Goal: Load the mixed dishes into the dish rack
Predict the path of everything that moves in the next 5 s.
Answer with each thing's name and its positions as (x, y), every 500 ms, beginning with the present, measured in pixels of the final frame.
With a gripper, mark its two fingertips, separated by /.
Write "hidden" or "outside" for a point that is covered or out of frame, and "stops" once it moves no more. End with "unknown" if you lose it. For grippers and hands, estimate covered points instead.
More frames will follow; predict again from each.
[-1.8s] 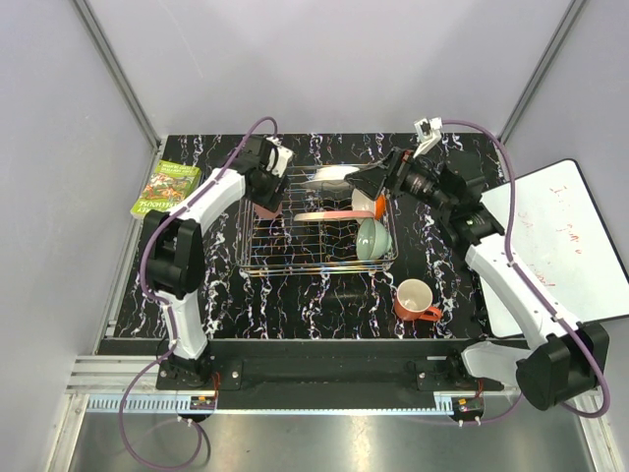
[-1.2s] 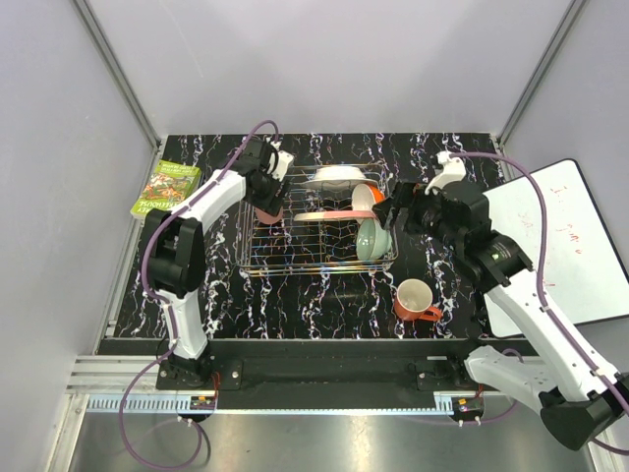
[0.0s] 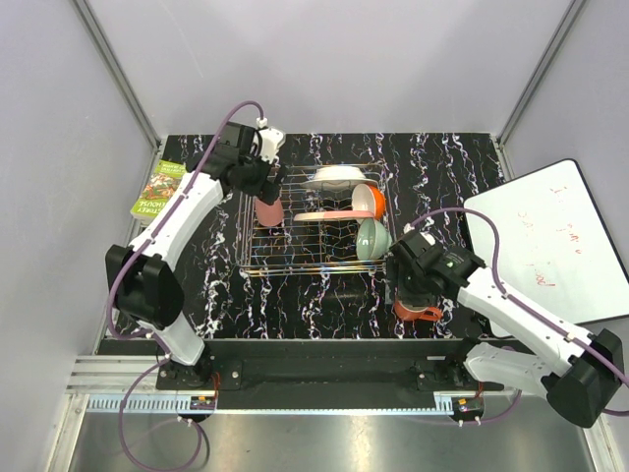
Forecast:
orange mug: (416, 300) (416, 300) (394, 286) (349, 229) (313, 183) (302, 157) (294, 156) (279, 157) (272, 153) (270, 166) (262, 172)
robot's left gripper: (249, 181)/(277, 197) (246, 186)/(274, 202) (220, 187)/(248, 200) (225, 175)/(249, 188) (236, 165)/(255, 175) (255, 156)/(270, 166) (263, 157)/(278, 167) (270, 154)/(284, 163) (265, 148)/(276, 153) (262, 162)/(274, 167) (253, 167)/(265, 170)
robot's right gripper: (386, 301)/(412, 303) (385, 302)/(404, 304) (388, 300)/(390, 300) (344, 229)/(345, 229) (315, 176)/(316, 176) (308, 146)/(308, 147) (303, 143)/(303, 144) (284, 146)/(284, 147) (276, 141)/(275, 142) (283, 149)/(276, 159) (297, 147)/(283, 172)

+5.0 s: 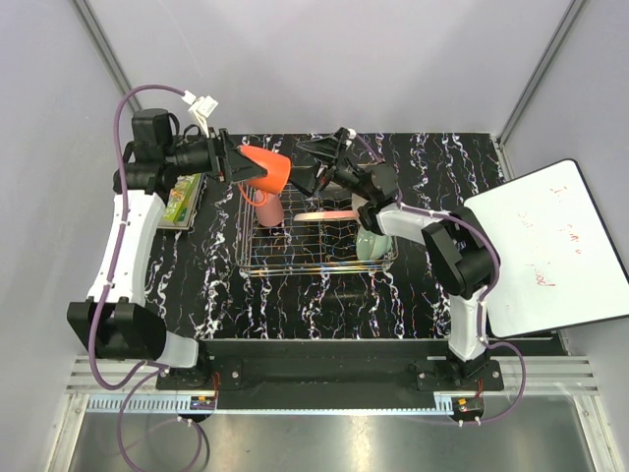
orange mug: (263, 170) (252, 191) (255, 224) (254, 227) (257, 231) (261, 235) (268, 242) stops
robot's left gripper: (253, 166)/(265, 169) (240, 184)/(258, 193) (245, 214)/(264, 226) (243, 215)/(263, 227) (247, 217)/(267, 230) (252, 224)/(271, 237) (263, 231)/(281, 244) (263, 232)/(282, 246) (255, 237)/(280, 254) (252, 223)/(278, 240) (235, 193)/(266, 209)
robot's right gripper: (296, 146)/(282, 171) (324, 145)/(319, 164) (347, 164)/(359, 173) (369, 182)/(389, 189) (373, 191)/(394, 199) (373, 199)/(395, 206) (372, 200)/(394, 207) (372, 202)/(394, 208) (371, 202)/(394, 209) (371, 204)/(393, 211) (374, 219)/(400, 223)

